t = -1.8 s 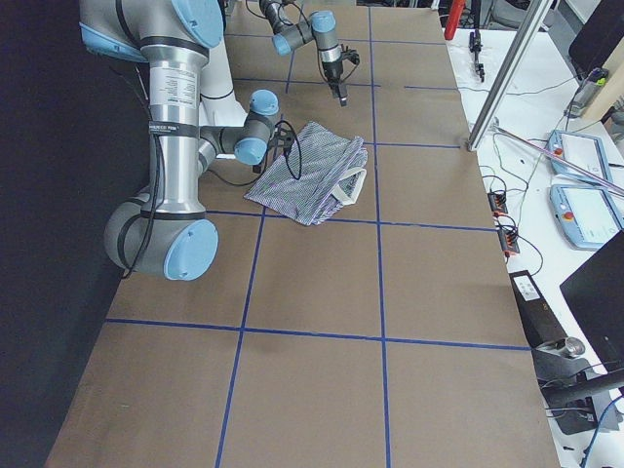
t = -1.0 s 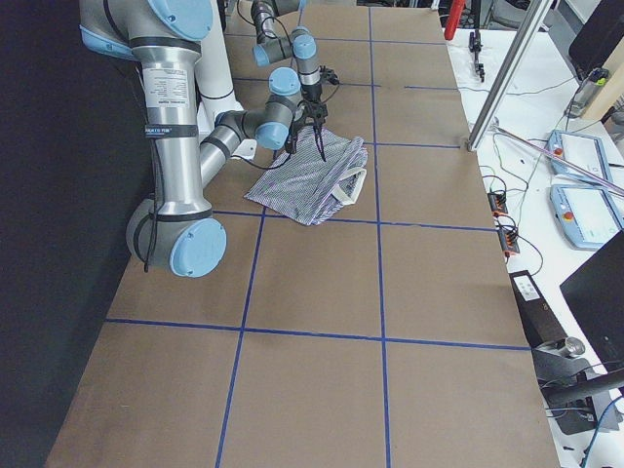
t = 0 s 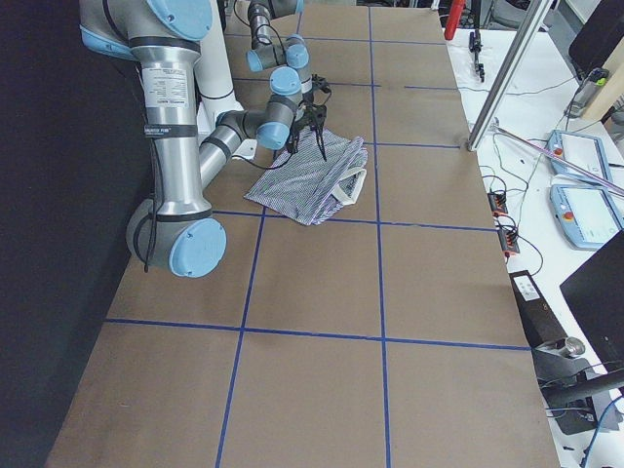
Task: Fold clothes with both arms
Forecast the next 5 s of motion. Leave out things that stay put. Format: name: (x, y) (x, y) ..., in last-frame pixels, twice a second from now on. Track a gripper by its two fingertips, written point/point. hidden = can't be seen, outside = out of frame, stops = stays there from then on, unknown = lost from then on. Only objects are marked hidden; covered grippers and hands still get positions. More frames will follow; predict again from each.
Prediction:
striped shirt with white collar: (311, 174) (311, 174) (321, 166) (332, 157) (343, 148) (348, 146) (351, 146) stops
robot's left gripper: (305, 122)/(314, 131) (311, 127)/(311, 127) (319, 122)/(319, 123) (342, 111)/(343, 112) (373, 107)/(373, 108) (404, 115)/(404, 116) (412, 113)/(414, 116) (405, 98)/(410, 108) (388, 87)/(391, 96) (371, 74)/(372, 81) (359, 66)/(360, 72)
robot's right gripper: (301, 128)/(296, 151) (301, 129)/(296, 152) (301, 131)/(296, 153) (302, 131)/(297, 153) (303, 131)/(298, 153) (306, 130)/(301, 153) (310, 131)/(305, 154) (322, 135)/(317, 158) (327, 135)/(322, 155) (324, 134)/(320, 150) (320, 130)/(318, 144)

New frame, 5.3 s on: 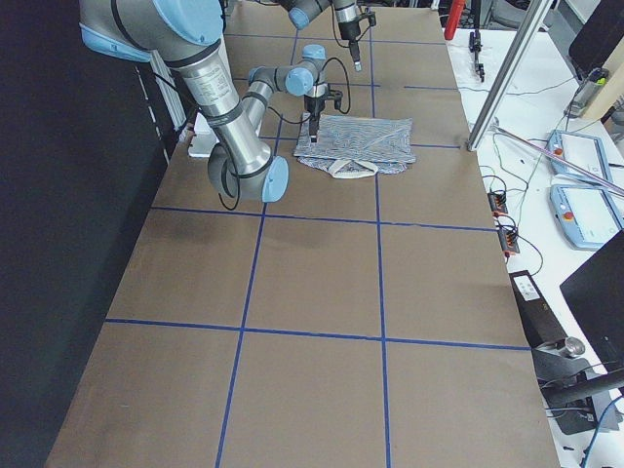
robot's right gripper: (316, 130)/(314, 143) (310, 140)/(308, 151) (307, 143)/(305, 154) (305, 145)/(304, 156) (305, 147)/(303, 158) (305, 151)/(303, 161) (306, 148)/(305, 158) (303, 142)/(303, 152) (301, 145)/(302, 155) (301, 149)/(302, 158) (306, 153)/(307, 162)

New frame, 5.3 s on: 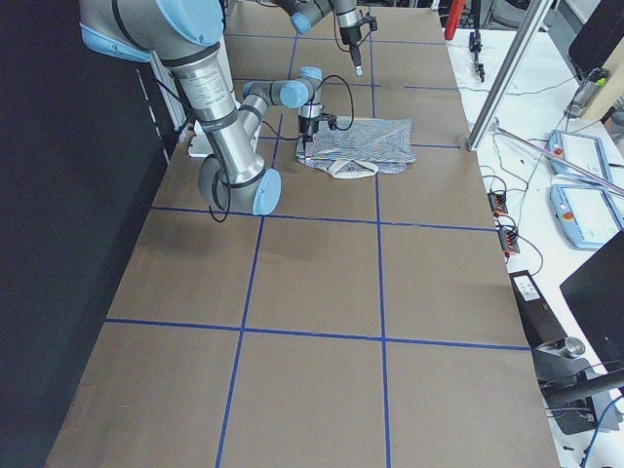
robot's right gripper: (305, 157)/(307, 166) (304, 159)/(306, 169) (309, 152)/(312, 162) (316, 151)/(320, 161) (319, 154)/(322, 165) (324, 166)/(328, 177) (327, 156)/(332, 167) (332, 146)/(336, 156) (329, 149)/(334, 160) (328, 154)/(332, 164) (327, 157)/(331, 166)

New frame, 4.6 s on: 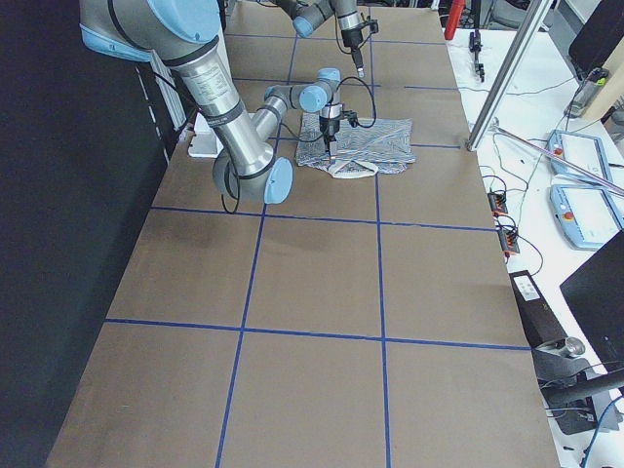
robot's right gripper: (328, 154)/(332, 164) (327, 157)/(331, 167) (329, 160)/(333, 169) (332, 163)/(336, 172) (344, 180)/(349, 190) (355, 163)/(362, 174) (373, 142)/(380, 153) (374, 149)/(380, 159) (368, 157)/(375, 167) (367, 160)/(374, 170) (375, 167)/(382, 177)

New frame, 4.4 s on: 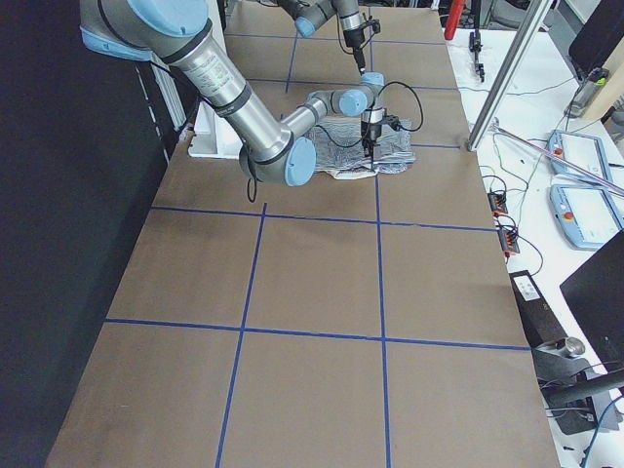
robot's left gripper: (362, 73)/(364, 79) (362, 73)/(364, 78) (362, 73)/(364, 78) (362, 72)/(364, 77) (365, 70)/(368, 75) (366, 69)/(368, 75) (365, 70)/(368, 75) (362, 73)/(365, 79) (335, 90)/(341, 98) (305, 108)/(313, 117) (303, 110)/(311, 120)
robot's right gripper: (367, 160)/(373, 169) (373, 165)/(380, 174) (390, 180)/(399, 191) (395, 152)/(404, 164) (398, 144)/(407, 156) (398, 156)/(408, 167) (407, 169)/(417, 180) (401, 153)/(411, 166) (368, 142)/(372, 158) (348, 140)/(348, 158) (347, 138)/(346, 156)

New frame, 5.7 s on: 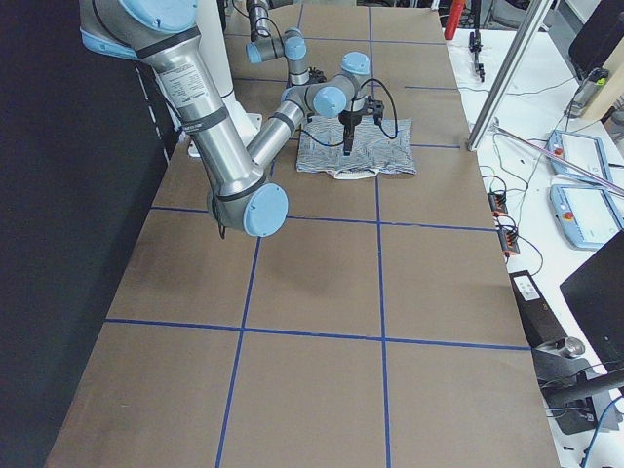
robot's right gripper: (347, 137)/(346, 155) (347, 135)/(346, 153) (347, 135)/(346, 153) (343, 132)/(341, 150) (325, 130)/(314, 145) (316, 136)/(300, 147) (316, 143)/(299, 153) (312, 148)/(295, 157) (311, 154)/(295, 163) stops

